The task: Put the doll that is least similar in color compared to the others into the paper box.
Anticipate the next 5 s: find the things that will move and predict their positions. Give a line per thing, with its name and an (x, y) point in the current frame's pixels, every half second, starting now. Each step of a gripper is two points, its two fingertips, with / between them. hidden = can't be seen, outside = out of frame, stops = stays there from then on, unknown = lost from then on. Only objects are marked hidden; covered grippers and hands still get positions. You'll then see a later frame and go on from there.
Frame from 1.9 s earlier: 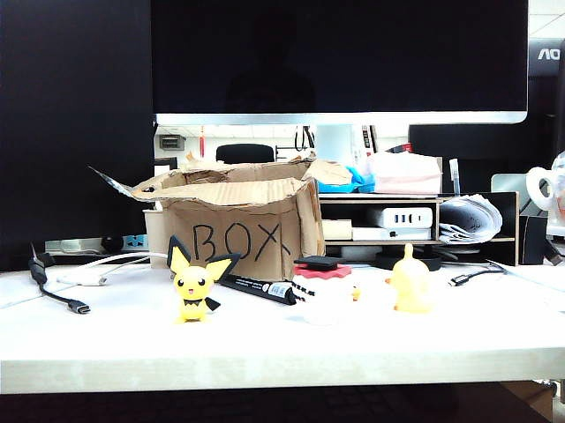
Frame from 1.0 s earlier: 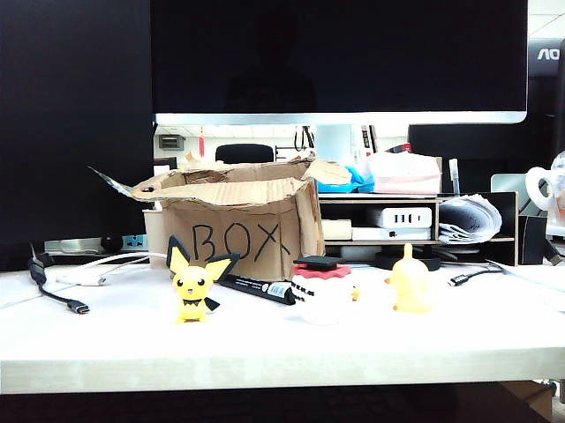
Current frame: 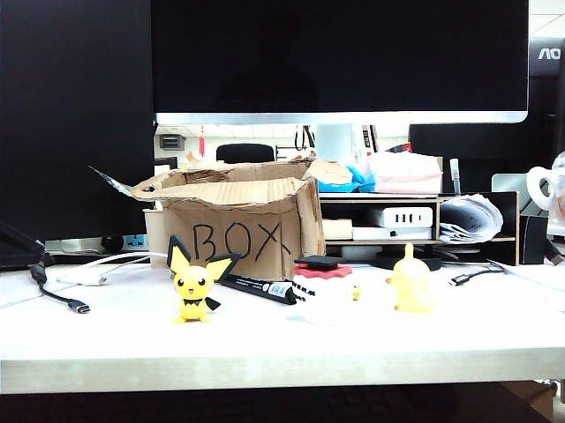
white doll with red hair and black cap: (324, 290) (324, 290) (324, 290) (324, 290) (325, 287) (305, 286) (276, 288) (276, 287) (270, 287) stops
robot's right gripper: outside (561, 120)/(562, 122) (388, 183)/(389, 184) (305, 236)/(338, 236) (289, 268)/(339, 260) (286, 305)/(336, 289) (277, 296)/(327, 281) (252, 285)/(307, 277) (242, 290)/(297, 282) (242, 306)/(297, 296) (232, 294)/(287, 285)

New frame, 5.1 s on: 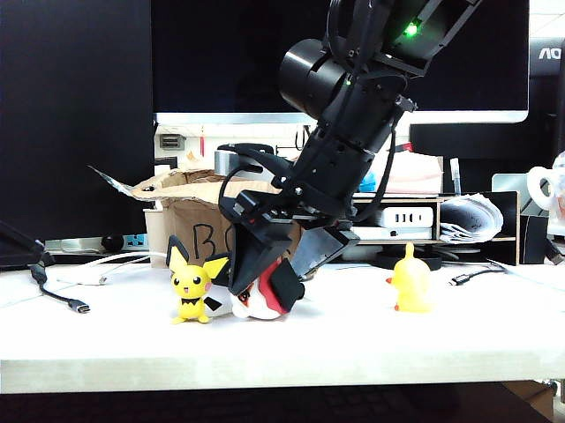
white doll with red hair and black cap: (267, 289) (277, 274) (293, 251) (268, 140) (247, 84) hidden hidden hidden hidden hidden hidden
black marker pen: (255, 285) (255, 285) (255, 285) (255, 285) (255, 285) (256, 285) (256, 285) (253, 288) (249, 292) stops
robot's left gripper: (49, 260)/(49, 260) (49, 260)/(49, 260) (49, 260)/(49, 260) (49, 260)/(49, 260) (49, 260)/(49, 260) (49, 260)/(49, 260) (49, 260)/(49, 260) (49, 260)/(49, 260) (49, 260)/(49, 260) (34, 258)/(34, 258) outside
robot's right gripper: (231, 293)/(286, 284) (242, 293)/(275, 287) (275, 266)/(307, 260) (259, 138)/(292, 142) (227, 82)/(257, 85) (230, 139)/(259, 135) (223, 142)/(267, 136) (237, 138)/(255, 135) (264, 110)/(265, 109) (313, 59)/(314, 60) (347, 32)/(349, 32)

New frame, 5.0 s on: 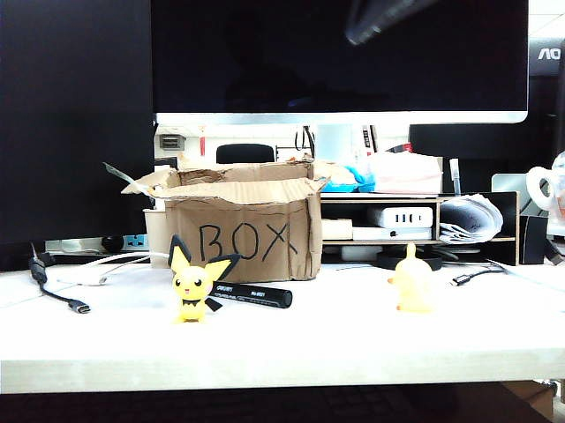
robot's right gripper: (350, 34)/(352, 35) outside outside outside outside outside outside outside outside outside outside

